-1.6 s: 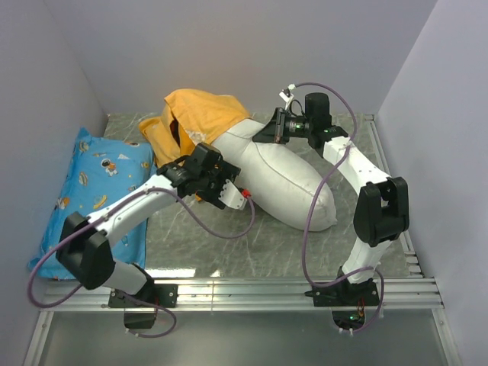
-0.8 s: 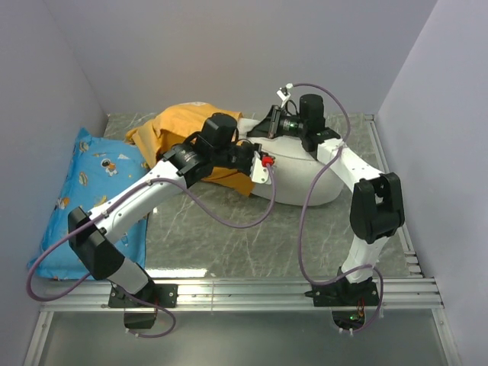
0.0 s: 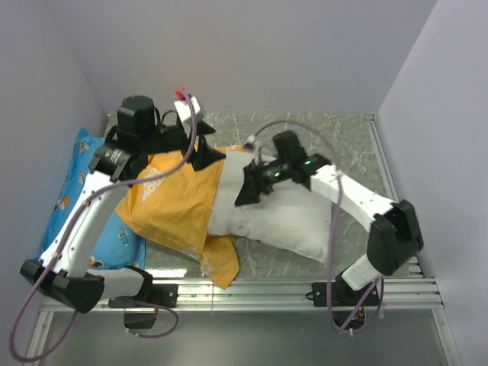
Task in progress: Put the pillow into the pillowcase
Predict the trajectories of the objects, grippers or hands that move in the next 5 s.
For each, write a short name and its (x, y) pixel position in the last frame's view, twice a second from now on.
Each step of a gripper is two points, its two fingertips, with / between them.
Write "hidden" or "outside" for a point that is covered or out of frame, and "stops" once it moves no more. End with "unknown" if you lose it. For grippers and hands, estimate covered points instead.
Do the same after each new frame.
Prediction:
white pillow: (255, 202) (255, 210) (257, 218) (270, 230) (279, 241) (279, 232) (278, 207) (272, 218) (266, 222) (266, 228) (264, 239)
orange cartoon pillowcase: (177, 204) (176, 204) (176, 202) (180, 200) (183, 198) (187, 190) (198, 171) (210, 164) (213, 160) (217, 160) (219, 166)
robot's left gripper: (218, 134)/(228, 157) (228, 135)/(240, 150) (239, 180)/(239, 180) (237, 187)/(237, 187) (229, 204)/(229, 205) (231, 201)/(231, 202) (249, 136)/(249, 145) (235, 127)/(245, 144) (258, 144)/(264, 157) (268, 155)/(268, 155) (249, 193)/(251, 201)
robot's right gripper: (235, 203)/(242, 195) (259, 172)/(272, 166) (257, 190)/(267, 184) (293, 134)/(306, 129) (264, 165)/(270, 156) (250, 181)/(251, 177) (284, 163)/(284, 163) (293, 189)/(293, 189) (291, 189)/(291, 189) stops

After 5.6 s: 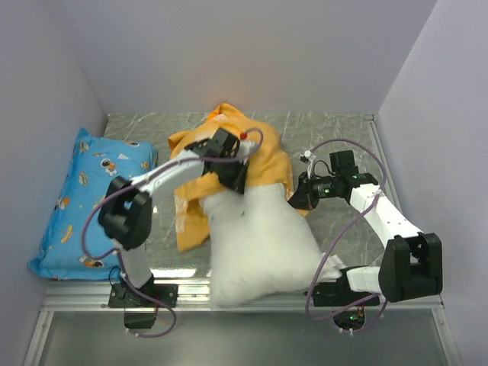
white pillow: (259, 235) (232, 188) (221, 176) (221, 187) (222, 197) (227, 203) (231, 209) (233, 209) (233, 209) (238, 209) (243, 209)
orange cartoon pillowcase: (227, 163) (286, 170) (308, 178) (306, 187) (308, 194) (312, 201) (315, 207) (315, 209) (316, 207) (321, 209) (326, 212)
robot's left gripper: (242, 191)/(243, 192) (217, 130)/(232, 140) (219, 174)/(223, 184) (217, 177)/(220, 201) (218, 147)/(225, 166) (223, 175)/(223, 175) (234, 174)/(234, 174) (236, 174)/(236, 174) (245, 175)/(245, 175) (254, 174)/(254, 174) (251, 178)/(251, 178)
robot's right gripper: (285, 206)/(285, 206) (264, 218)/(264, 218) (267, 192)/(272, 184) (249, 168)/(261, 160) (250, 189)/(258, 178) (270, 157)/(288, 145) (261, 154)/(279, 147) (265, 159)/(265, 159) (245, 156)/(247, 156) (231, 152)/(239, 149) (273, 161)/(280, 157)

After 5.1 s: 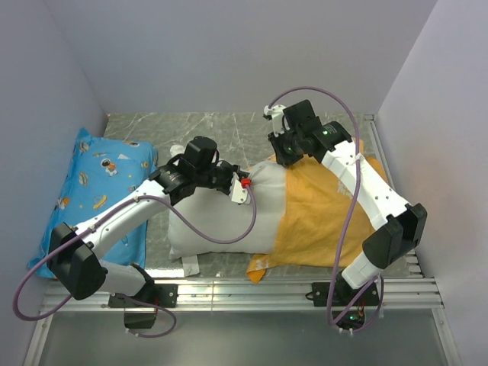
white pillow: (244, 209) (245, 204) (246, 208) (229, 169) (234, 171) (239, 177) (240, 178) (243, 181) (242, 184) (233, 190) (224, 190)
orange cartoon pillowcase: (326, 212) (324, 209) (326, 204) (311, 165) (309, 169) (310, 177) (310, 182) (308, 195) (305, 203) (300, 204) (287, 196)
robot's left gripper: (251, 178)/(251, 178) (257, 177)/(257, 177) (259, 181)/(259, 181) (249, 156)/(249, 156) (249, 187)/(249, 187) (249, 182)/(249, 182) (251, 179)/(251, 179) (244, 171)/(244, 171) (238, 178)/(238, 178) (229, 174)/(229, 174) (223, 195)/(223, 195)
robot's right gripper: (278, 161)/(281, 160) (259, 151)/(259, 151) (239, 169)/(239, 169) (243, 143)/(243, 143) (234, 156)/(248, 150) (288, 153)/(309, 140) (263, 156)/(263, 156) (230, 161)/(237, 157) (330, 142)/(351, 133) (313, 195)/(315, 193) (281, 159)/(281, 159)

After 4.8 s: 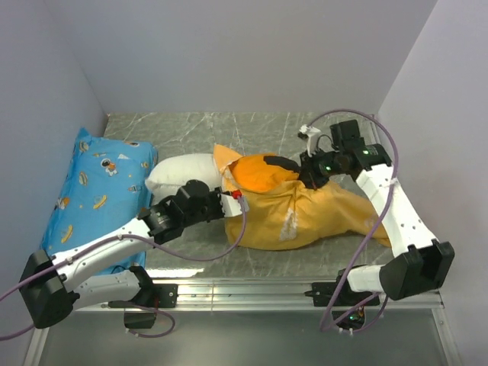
white pillow: (227, 194) (222, 184) (220, 177) (221, 176) (220, 174) (219, 175) (216, 177) (213, 180) (214, 190) (221, 202) (225, 210)
orange cartoon pillowcase: (296, 204) (280, 182) (270, 166) (273, 163) (273, 161) (280, 162) (280, 166) (278, 168) (272, 184) (277, 209) (282, 226)
robot's left gripper: (227, 199)/(228, 199) (217, 190)/(219, 196) (211, 182)/(219, 202) (213, 169)/(224, 184) (213, 168)/(221, 176) (217, 171)/(218, 172) (195, 158)/(207, 172) (166, 153)/(184, 158) (186, 164)/(186, 164) (203, 179)/(203, 179) (202, 181)/(202, 181)
robot's right gripper: (295, 185)/(295, 185) (280, 167)/(294, 153) (307, 139)/(325, 135) (273, 129)/(291, 126) (295, 136)/(299, 135) (359, 175)/(379, 178) (288, 146)/(308, 134) (220, 140)/(236, 132) (204, 179)/(204, 179) (218, 209)/(223, 202) (235, 146)/(250, 143)

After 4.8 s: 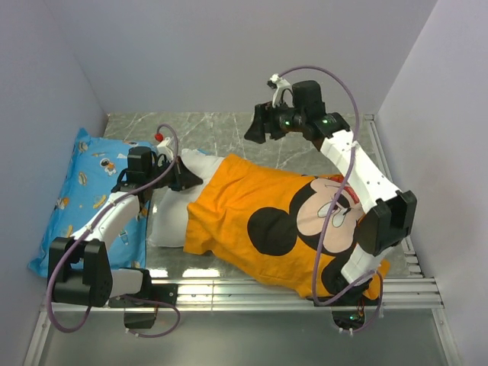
white pillow: (226, 210) (224, 211) (232, 206) (236, 207) (236, 208) (237, 198) (236, 191) (235, 191) (235, 191) (243, 184) (252, 175)
orange cartoon pillowcase: (282, 226) (281, 226) (290, 218) (294, 218) (294, 218) (291, 193) (288, 170) (287, 165) (287, 165) (297, 154) (308, 139)
robot's left gripper: (202, 181)/(202, 181) (202, 182)/(202, 182) (212, 177)/(212, 177) (215, 177)/(215, 177) (214, 178)/(214, 178) (216, 170)/(216, 170) (204, 175)/(207, 174) (192, 186)/(206, 212) (192, 201)/(203, 227) (193, 191)/(205, 219) (211, 179)/(213, 182)
robot's right gripper: (244, 138)/(260, 132) (236, 169)/(237, 169) (206, 148)/(206, 148) (220, 143)/(230, 139) (246, 163)/(246, 163) (204, 141)/(204, 141) (204, 152)/(213, 152) (278, 182)/(293, 165) (278, 226)/(284, 202) (263, 153)/(263, 153) (257, 133)/(257, 133)

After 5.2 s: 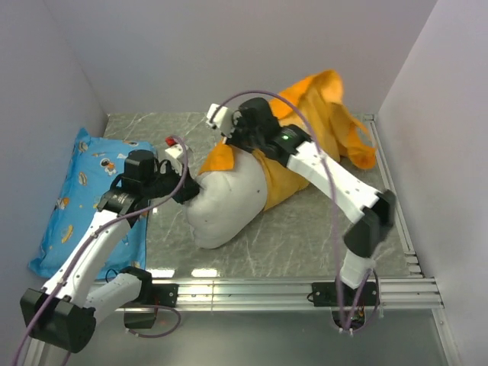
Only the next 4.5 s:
white pillow: (247, 178) (241, 170) (241, 173) (242, 175) (242, 174) (243, 179) (247, 190) (250, 194) (260, 181) (268, 171)
orange cartoon pillowcase: (299, 139) (267, 127) (262, 126) (262, 127) (262, 127) (274, 137) (292, 152) (293, 154) (300, 148) (307, 142)
robot's left gripper: (204, 189)/(204, 189) (179, 173)/(189, 177) (172, 171)/(186, 178) (170, 173)/(185, 180) (169, 170)/(184, 177) (188, 167)/(189, 167) (181, 175)/(194, 175) (217, 191)/(230, 217) (246, 198)/(257, 215) (251, 186)/(251, 186)
robot's right gripper: (236, 137)/(236, 137) (229, 116)/(241, 104) (229, 138)/(237, 130) (236, 135)/(247, 122) (247, 140)/(247, 140) (215, 157)/(215, 157) (223, 171)/(223, 171) (222, 166)/(234, 157) (298, 188)/(315, 192) (293, 201)/(307, 206)

